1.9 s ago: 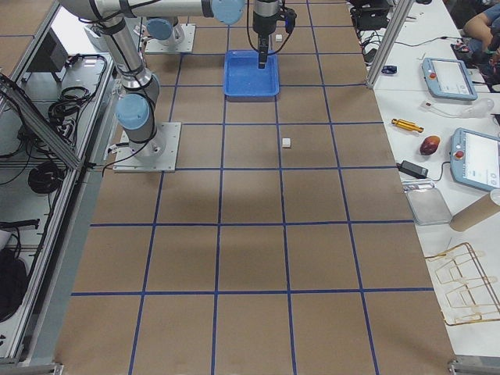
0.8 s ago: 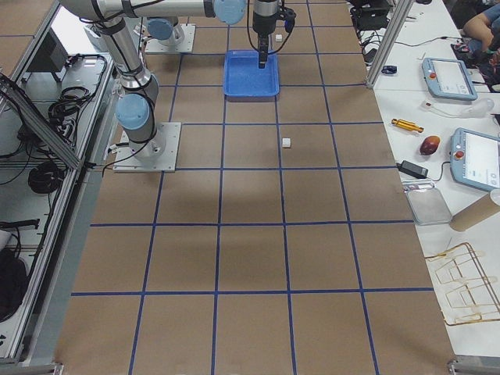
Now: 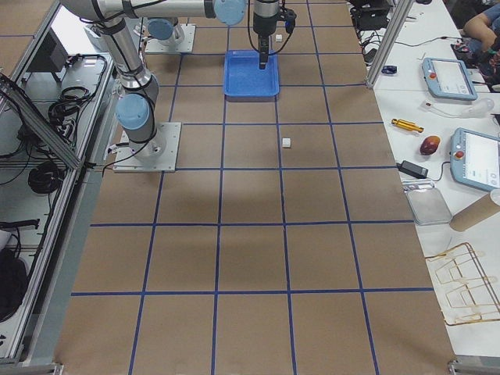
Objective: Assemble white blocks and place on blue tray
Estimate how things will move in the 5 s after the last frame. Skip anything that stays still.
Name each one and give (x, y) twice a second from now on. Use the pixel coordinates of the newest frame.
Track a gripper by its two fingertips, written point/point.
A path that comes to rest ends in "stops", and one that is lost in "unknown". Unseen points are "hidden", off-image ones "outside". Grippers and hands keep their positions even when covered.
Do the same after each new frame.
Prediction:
white block: (279, 37) hidden hidden hidden (279, 37) (279, 37) (279, 37) (280, 36) (280, 36) (271, 45) (258, 61)
robot's left gripper: outside outside/(276, 6) (283, 14)/(284, 24) (282, 25)/(282, 35) (280, 32)/(282, 40) (280, 34)/(280, 43) (280, 36)/(280, 42) (282, 35)/(282, 39) (281, 35)/(281, 38) (272, 45)/(272, 49) (259, 60)/(259, 64)
robot's right gripper: (261, 53)/(262, 69) (262, 57)/(264, 73) (267, 72)/(276, 90) (282, 99)/(300, 113) (282, 114)/(302, 126) (284, 126)/(305, 134) (284, 135)/(305, 141) (289, 141)/(309, 147) (281, 141)/(300, 147) (274, 138)/(294, 144) (278, 143)/(298, 144)

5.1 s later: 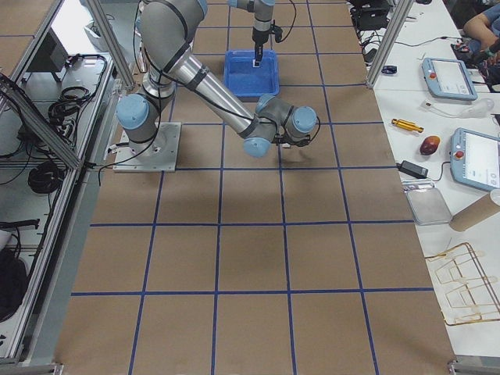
white block: (256, 63) (253, 67) (250, 70) (250, 73) (250, 75) hidden hidden hidden hidden hidden hidden
robot's left gripper: (257, 61)/(257, 66) (254, 67)/(254, 71) (251, 69)/(251, 73) (250, 70)/(250, 74) (250, 65)/(251, 76) (253, 62)/(254, 72) (256, 58)/(259, 66) (253, 61)/(256, 67) (251, 66)/(251, 66) (250, 69)/(250, 69) (248, 71)/(248, 71)
robot's right gripper: (278, 143)/(298, 145) (276, 144)/(296, 146) (275, 143)/(293, 145) (277, 144)/(290, 146) (280, 143)/(288, 144) (284, 131)/(293, 132) (283, 109)/(292, 109) (277, 91)/(285, 91) (265, 79)/(273, 79) (255, 83)/(262, 83) (251, 82)/(258, 83)

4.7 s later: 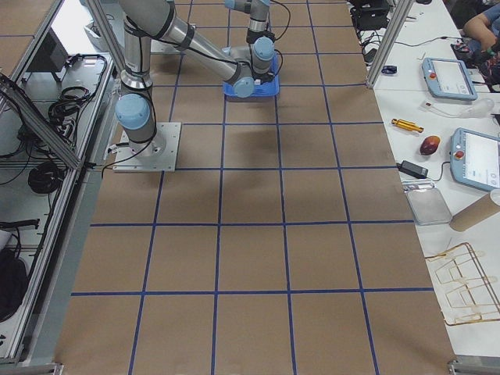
robot's right gripper: (254, 83)/(261, 83) (251, 82)/(258, 83) (252, 84)/(259, 84) (250, 83)/(257, 83) (249, 84)/(257, 84) (249, 84)/(256, 84) (248, 83)/(255, 83) (245, 82)/(256, 82) (245, 81)/(260, 81) (250, 74)/(267, 74) (263, 66)/(279, 72)

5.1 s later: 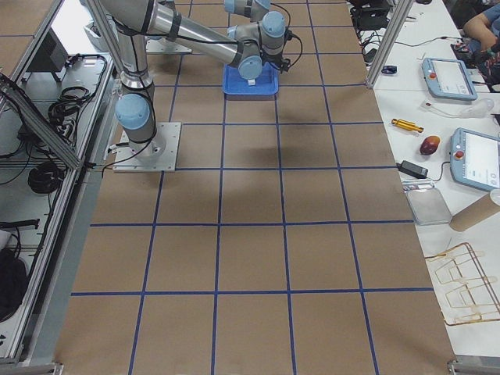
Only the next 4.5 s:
robot's left gripper: (250, 73)/(250, 73) (249, 73)/(249, 73) (250, 73)/(250, 74) (251, 73)/(251, 73) (259, 65)/(259, 65) (266, 38)/(266, 38) (268, 1)/(268, 1) outside outside outside
robot's right gripper: (266, 64)/(282, 72) (280, 53)/(292, 68) (284, 50)/(289, 67) (269, 54)/(269, 71) (268, 52)/(265, 68) stops

